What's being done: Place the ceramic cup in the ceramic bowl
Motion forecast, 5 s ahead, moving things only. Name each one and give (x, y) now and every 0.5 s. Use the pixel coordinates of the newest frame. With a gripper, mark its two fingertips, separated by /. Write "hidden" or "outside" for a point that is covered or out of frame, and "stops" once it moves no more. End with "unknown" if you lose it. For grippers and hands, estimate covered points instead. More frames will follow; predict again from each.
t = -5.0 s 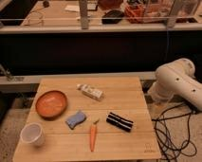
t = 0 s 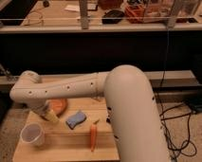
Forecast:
translucent white cup: (33, 135) (33, 135) (32, 135) (31, 135) (30, 135) (29, 135) (29, 135) (28, 135) (27, 135) (26, 135) (25, 135)
robot's right gripper: (57, 122)/(40, 110) (57, 121)/(37, 112) (56, 122)/(34, 113) (55, 122)/(29, 118) (53, 123)/(26, 131) (53, 124)/(26, 135) (53, 126)/(27, 136) (54, 127)/(28, 137) (51, 130)/(32, 137) (41, 138)/(33, 141) (37, 132)/(35, 133)

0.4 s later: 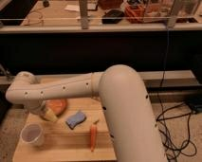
translucent white cup: (33, 135) (32, 135) (31, 135) (30, 135) (30, 135) (29, 135) (28, 135) (27, 135) (26, 135) (25, 135) (27, 132)
robot's right gripper: (56, 121)/(37, 112) (56, 122)/(35, 112) (55, 122)/(30, 117) (53, 122)/(26, 128) (53, 123)/(26, 134) (53, 126)/(28, 136) (54, 127)/(29, 137) (52, 129)/(32, 137) (43, 137)/(34, 141) (36, 136)/(34, 137) (42, 115)/(40, 116)

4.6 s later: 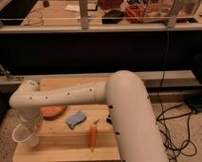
translucent white cup: (25, 135) (27, 131) (29, 128) (31, 124) (33, 120) (35, 116) (37, 112) (39, 108) (40, 104) (42, 101) (44, 97)
robot's right gripper: (37, 132)/(35, 133) (43, 112)/(41, 112) (50, 100)/(48, 100) (47, 101)/(46, 101) (52, 100)/(46, 101) (52, 100)/(50, 100) (53, 100)/(50, 100) (55, 99)/(49, 100) (57, 98)/(49, 99) (58, 98)/(48, 98) (60, 97)/(49, 98)

